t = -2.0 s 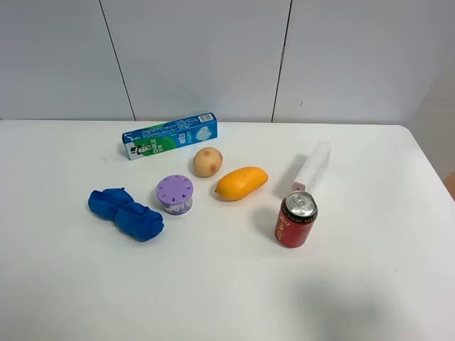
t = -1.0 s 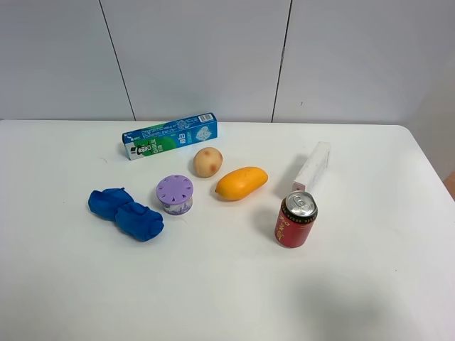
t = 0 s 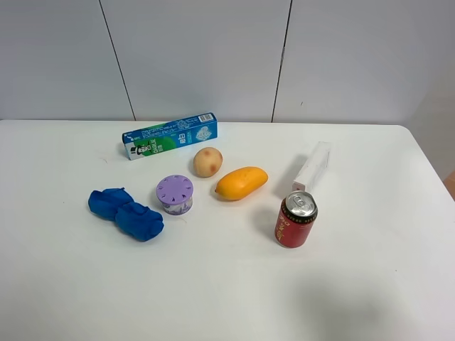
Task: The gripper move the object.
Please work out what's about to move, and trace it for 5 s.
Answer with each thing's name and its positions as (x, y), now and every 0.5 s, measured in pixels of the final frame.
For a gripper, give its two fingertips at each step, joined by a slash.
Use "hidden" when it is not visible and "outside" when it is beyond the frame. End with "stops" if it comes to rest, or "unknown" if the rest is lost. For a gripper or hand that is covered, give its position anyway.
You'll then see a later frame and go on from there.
blue rolled cloth: (126, 214) (126, 214) (126, 214) (126, 214) (126, 214) (126, 214) (125, 213) (122, 210) (121, 203) (137, 144) (152, 85)
black robot gripper: outside (21, 197)/(1, 153) (44, 201)/(38, 153) (67, 206)/(74, 153) (88, 211)/(105, 156) (106, 219)/(124, 168) (116, 222)/(132, 180) (118, 219)/(128, 192) (121, 212)/(125, 199) (144, 154)/(140, 140) (166, 96)/(154, 82)

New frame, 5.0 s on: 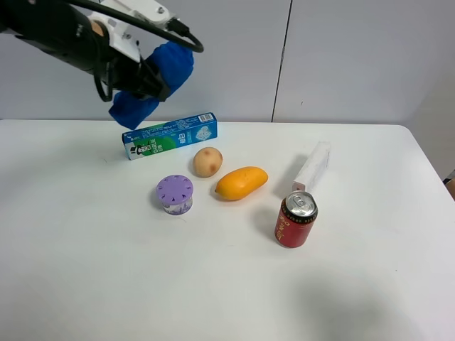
blue rolled cloth: (152, 85) (218, 83) (255, 96) (268, 131) (266, 144) (268, 150) stops
black robot gripper: (166, 96)/(154, 82) (235, 94)/(222, 81) (272, 108)/(259, 95) (284, 143)/(271, 131) (279, 159)/(266, 145) (281, 149)/(262, 134) (276, 114)/(276, 97) (227, 95)/(228, 71) outside outside outside

